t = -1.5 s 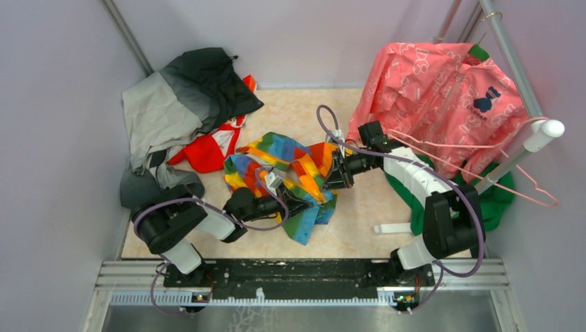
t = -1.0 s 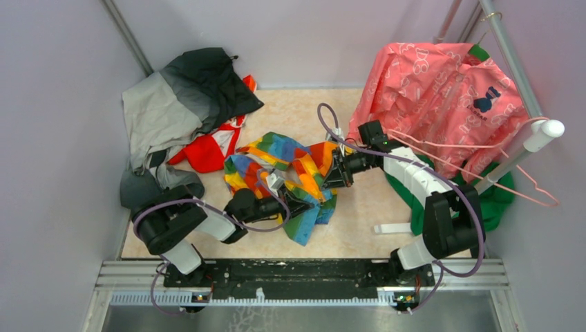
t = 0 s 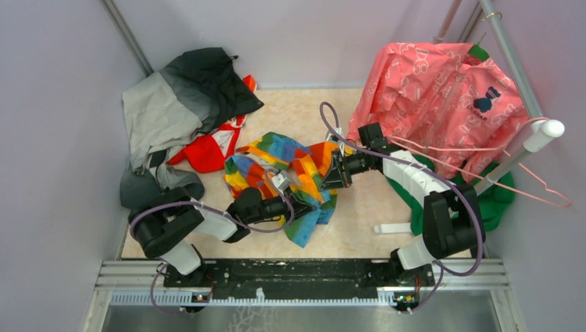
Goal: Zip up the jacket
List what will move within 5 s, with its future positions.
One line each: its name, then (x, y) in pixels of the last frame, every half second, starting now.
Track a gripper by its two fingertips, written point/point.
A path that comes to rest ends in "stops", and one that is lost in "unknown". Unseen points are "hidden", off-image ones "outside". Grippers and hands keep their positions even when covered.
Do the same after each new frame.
pink wire hanger: (492, 160) (495, 162) (501, 164) stops
robot's left gripper: (316, 208)/(316, 208) (318, 207)/(318, 207) (317, 216)/(317, 216) (312, 215)/(312, 215) (319, 221)/(319, 221) (311, 223)/(311, 223) (313, 227)/(313, 227) (312, 235)/(312, 235) stops
robot's right gripper: (317, 189)/(317, 188) (316, 188)/(316, 188) (317, 191)/(317, 191) (316, 194)/(316, 194) (316, 196)/(316, 196) (316, 198)/(316, 197) (317, 201)/(317, 200) (321, 201)/(322, 194) (329, 222)/(323, 205) (318, 239)/(312, 230) (315, 236)/(310, 228)

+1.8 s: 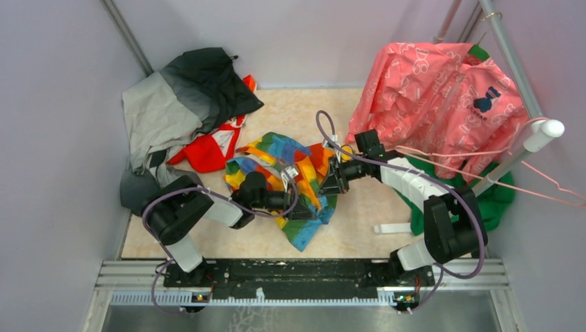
robot's left gripper: (317, 218)/(317, 218) (311, 223)/(311, 223) (313, 226)/(313, 226) (312, 235)/(312, 235) stops
robot's right gripper: (315, 194)/(315, 194) (316, 197)/(316, 197) (316, 199)/(316, 199) (319, 199)/(319, 196) (325, 209)/(323, 192) (321, 234)/(316, 225) (316, 237)/(310, 228) (314, 235)/(311, 229) (315, 237)/(313, 233) stops

